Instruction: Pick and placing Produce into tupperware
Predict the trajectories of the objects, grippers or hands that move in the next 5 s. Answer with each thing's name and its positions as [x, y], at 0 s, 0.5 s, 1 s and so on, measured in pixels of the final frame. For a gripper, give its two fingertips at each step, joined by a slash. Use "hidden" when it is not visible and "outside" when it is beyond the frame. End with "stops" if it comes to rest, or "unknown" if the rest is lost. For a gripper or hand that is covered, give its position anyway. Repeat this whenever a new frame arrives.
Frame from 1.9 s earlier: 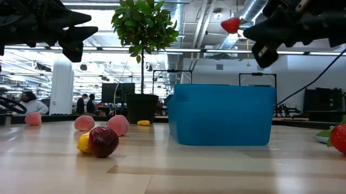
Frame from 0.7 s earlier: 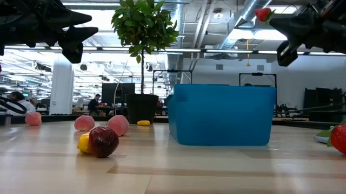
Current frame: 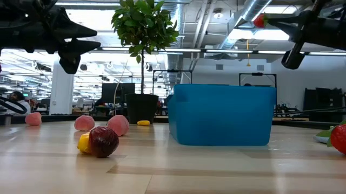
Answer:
red strawberry: [261, 21] [261, 23] [262, 20] [256, 40] [254, 45] [250, 35] hidden hidden hidden hidden hidden
robot's left gripper: [100, 44]/[97, 35] [101, 45]/[99, 37] [101, 44]/[99, 37] [102, 45]/[99, 38] [102, 45]/[99, 38] [102, 45]/[99, 38] [102, 45]/[99, 38] [101, 45]/[99, 38] [101, 50]/[99, 43] [101, 50]/[99, 43] [101, 48]/[99, 40]
robot's right gripper: [268, 21]/[268, 21] [267, 29]/[267, 29] [266, 31]/[266, 31] [262, 52]/[262, 52] [262, 54]/[262, 54] [256, 43]/[256, 44] [239, 63]/[239, 63] [220, 79]/[220, 79] [226, 61]/[225, 63] [267, 59]/[263, 62] [260, 27]/[257, 31]

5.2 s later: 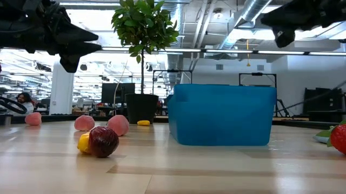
pink peach: [84, 123] [84, 123] [84, 123] [84, 123] [84, 123] [84, 123] [84, 123] [84, 124] [82, 123] [85, 99] [97, 45]
robot's left gripper: [101, 46]/[99, 38] [102, 47]/[101, 40] [102, 56]/[101, 50] [93, 78]/[92, 71] [84, 95]/[81, 86] [83, 107]/[77, 100] [90, 125]/[83, 121] [95, 130]/[89, 127] [89, 131]/[85, 129] [100, 105]/[97, 102] [111, 43]/[108, 36]
robot's right gripper: [264, 17]/[262, 21] [277, 24]/[274, 27] [272, 45]/[270, 48] stops

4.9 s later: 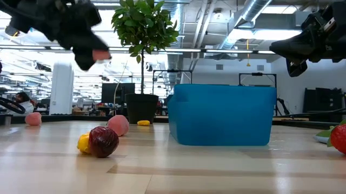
pink peach: [100, 54] [84, 11] [69, 3] hidden hidden hidden [77, 8] [87, 19] [97, 30] [124, 37] [154, 42]
robot's left gripper: [112, 54]/[109, 48] [95, 11]/[91, 4] [79, 6]/outside outside outside outside [82, 8]/[84, 12] [92, 15]/[93, 15] [106, 30]/[107, 24] [133, 40]/[133, 33] [161, 46]/[162, 39]

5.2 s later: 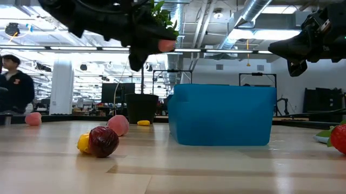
pink peach: [166, 45] [186, 66] [183, 85] hidden hidden hidden hidden hidden hidden hidden hidden
robot's left gripper: [177, 48]/[178, 39] [195, 70]/[197, 63] [191, 88]/[194, 80] [198, 71]/[200, 54] [174, 20]/[172, 7] outside outside outside [87, 26]/[80, 16] [89, 46]/[83, 37] [89, 45]/[82, 35]
robot's right gripper: [270, 47]/[269, 50] [270, 47]/[269, 50] [270, 47]/[269, 50] [270, 47]/[269, 50] [270, 47]/[269, 50] [270, 47]/[269, 50] [270, 47]/[269, 50] [271, 47]/[269, 50] [271, 47]/[269, 50] [275, 46]/[272, 49] [288, 50]/[284, 54]

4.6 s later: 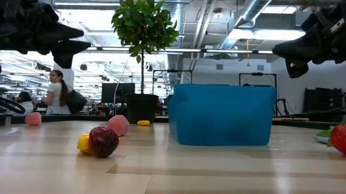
red strawberry: [343, 138] [343, 138] [343, 138] [343, 138] [343, 138] [343, 138] [342, 139] [336, 139] [316, 123] [234, 50] [227, 18]
blue plastic tub: [222, 114] [222, 114] [222, 114] [222, 114] [222, 114] [222, 114] [222, 114] [222, 114] [220, 114] [214, 114] [214, 114]
robot's right gripper: [275, 50]/[273, 53] [292, 50]/[287, 54] [300, 79]/[289, 82] [334, 115]/[307, 115] outside/[320, 116] outside/[320, 118] outside/[323, 119] outside/[328, 134] [335, 124]/[332, 124] [244, 50]/[243, 51] [237, 22]/[237, 23]

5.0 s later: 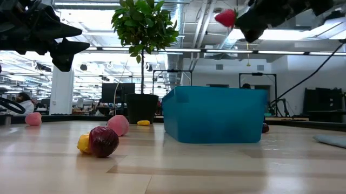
red strawberry: [227, 18] [243, 17] [256, 26] [269, 34] [266, 37] [265, 28] [267, 14] [266, 23] [258, 39] [251, 50] [245, 44]
robot's right gripper: [237, 22]/[237, 23] [251, 24]/[250, 24] [265, 35]/[264, 36] [277, 41]/[276, 41] [274, 43]/[273, 43] [275, 30]/[274, 31] [276, 15]/[276, 15] [276, 26]/[275, 27] [264, 52]/[264, 52] [257, 50]/[257, 50] [253, 45]/[253, 45]

